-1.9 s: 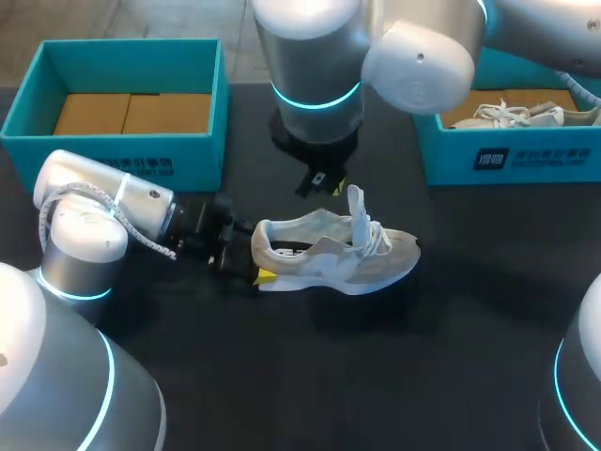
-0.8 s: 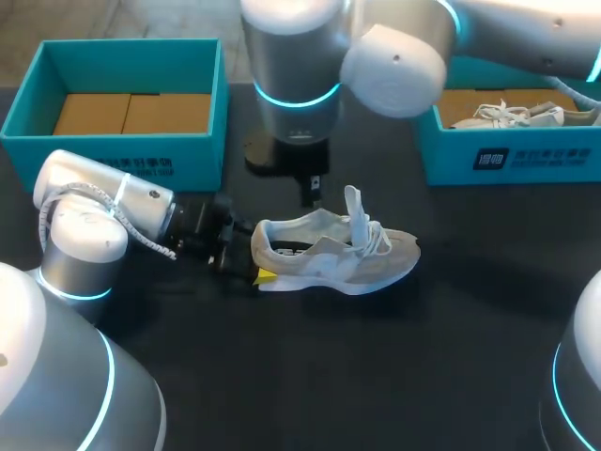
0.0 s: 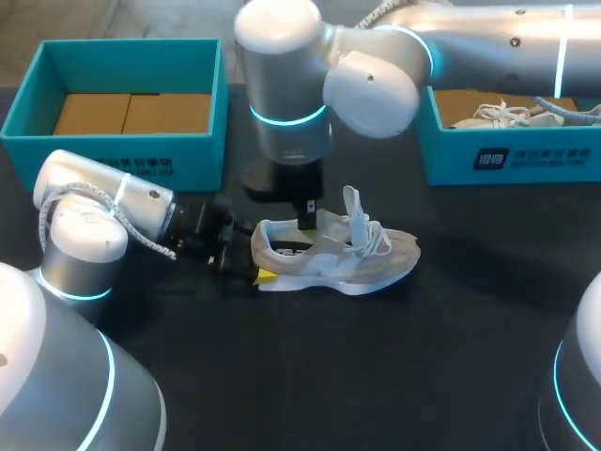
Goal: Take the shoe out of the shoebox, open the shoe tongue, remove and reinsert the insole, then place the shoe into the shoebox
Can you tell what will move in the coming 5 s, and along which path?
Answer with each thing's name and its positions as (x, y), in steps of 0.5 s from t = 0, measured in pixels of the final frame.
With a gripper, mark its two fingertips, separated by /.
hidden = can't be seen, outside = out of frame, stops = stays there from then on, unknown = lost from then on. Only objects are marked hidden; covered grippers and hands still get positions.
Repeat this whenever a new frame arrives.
black insole with white logo: (333, 257) (333, 257) (333, 257) (333, 257) (333, 257) (333, 257) (333, 254) (333, 250) (333, 243) (326, 237) (318, 233)
robot's right gripper: (310, 232)/(310, 232) (321, 249)/(321, 249) (320, 248)/(320, 244) (316, 253)/(316, 240) (315, 259)/(315, 250) (316, 259)/(316, 258) (322, 246)/(321, 246) (330, 235)/(330, 235) (328, 226)/(328, 225) (323, 218)/(322, 217) (305, 212)/(305, 211)

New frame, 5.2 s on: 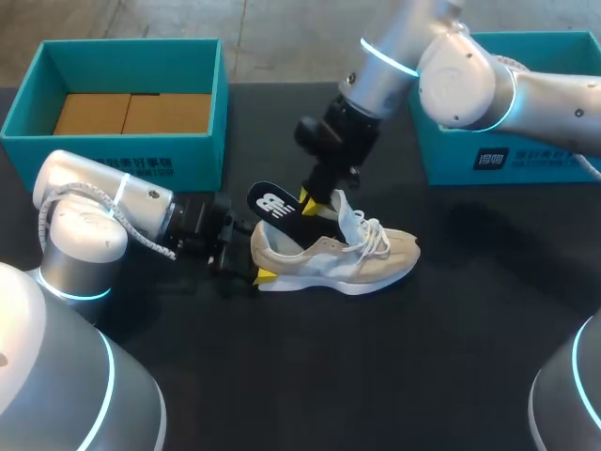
black insole with white logo: (315, 232) (315, 232) (315, 232) (315, 232) (315, 232) (315, 232) (304, 205) (294, 178) (292, 163) (291, 150) (291, 137)
robot's right gripper: (306, 213)/(305, 211) (309, 216)/(304, 208) (307, 220)/(302, 212) (301, 213)/(298, 208) (296, 219)/(293, 216) (292, 220)/(292, 220) (284, 194)/(284, 193) (273, 152)/(273, 151) (265, 123)/(265, 122) stops

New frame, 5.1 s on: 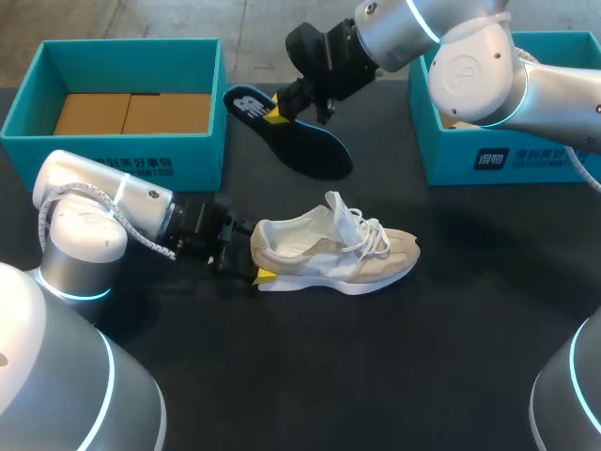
black insole with white logo: (291, 134) (293, 103) (293, 78) (297, 73) (302, 72) (311, 69) (327, 72) (339, 83) (351, 101) (364, 116) (367, 126)
robot's right gripper: (268, 118)/(267, 116) (279, 81)/(278, 80) (280, 51)/(280, 50) (291, 43)/(291, 43) (293, 45)/(293, 45) (303, 31)/(303, 31) (317, 35)/(317, 34) (327, 46)/(327, 46) (346, 58)/(346, 58) (358, 76)/(358, 76) (359, 86)/(359, 86)

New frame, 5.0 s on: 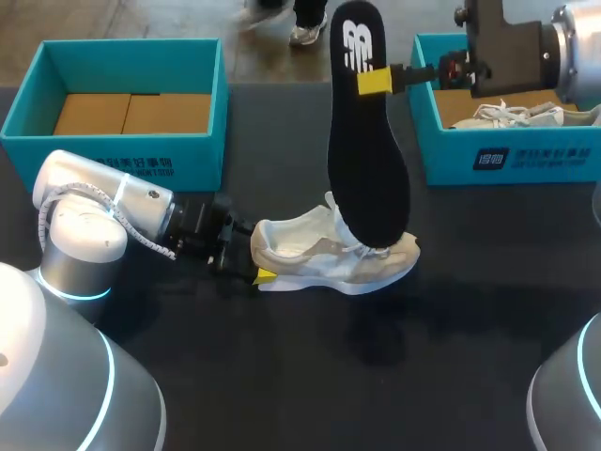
black insole with white logo: (367, 126) (382, 146) (386, 148) stops
robot's left gripper: (278, 245)/(275, 275) (278, 245)/(275, 275) (278, 245)/(275, 275) (278, 245)/(275, 275) (283, 240)/(278, 275) (274, 233)/(271, 269) (268, 222)/(264, 259) (265, 220)/(262, 257) (264, 221)/(261, 258) (259, 218)/(259, 258) (255, 213)/(254, 252)
robot's right gripper: (359, 86)/(359, 86) (375, 102)/(375, 102) stops

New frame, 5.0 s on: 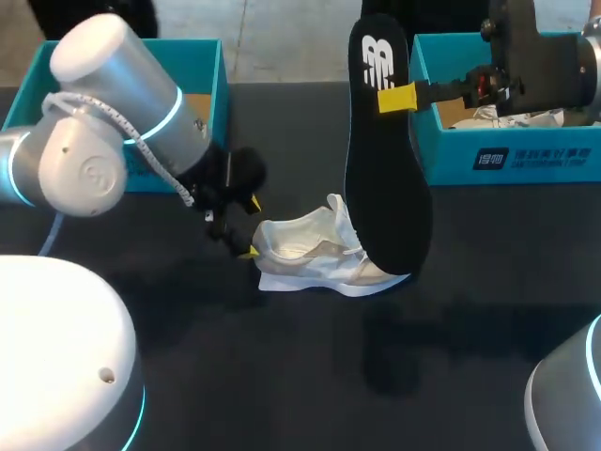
robot's left gripper: (254, 213)/(254, 253) (259, 215)/(259, 254) (258, 223)/(256, 262) (268, 225)/(264, 264) (268, 226)/(264, 264) (268, 226)/(264, 264) (267, 226)/(264, 264) (265, 222)/(262, 260) stops

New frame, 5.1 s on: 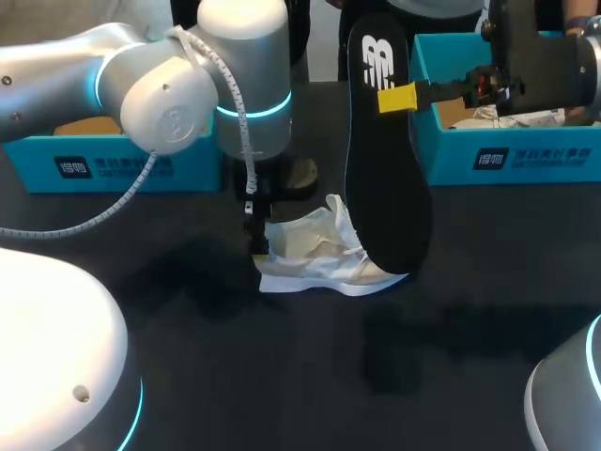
beige and white sneaker: (335, 255) (335, 255) (335, 255) (335, 255) (335, 255) (335, 255) (335, 254) (334, 253) (333, 252) (329, 250) (322, 246)
robot's left gripper: (264, 218)/(262, 256) (265, 219)/(263, 257) (268, 219)/(266, 258) (274, 209)/(274, 247) (295, 196)/(295, 233) (321, 203)/(321, 238) (329, 213)/(328, 241) (325, 219)/(325, 236) (322, 227)/(322, 230) (320, 227)/(320, 229) (313, 223)/(312, 226)

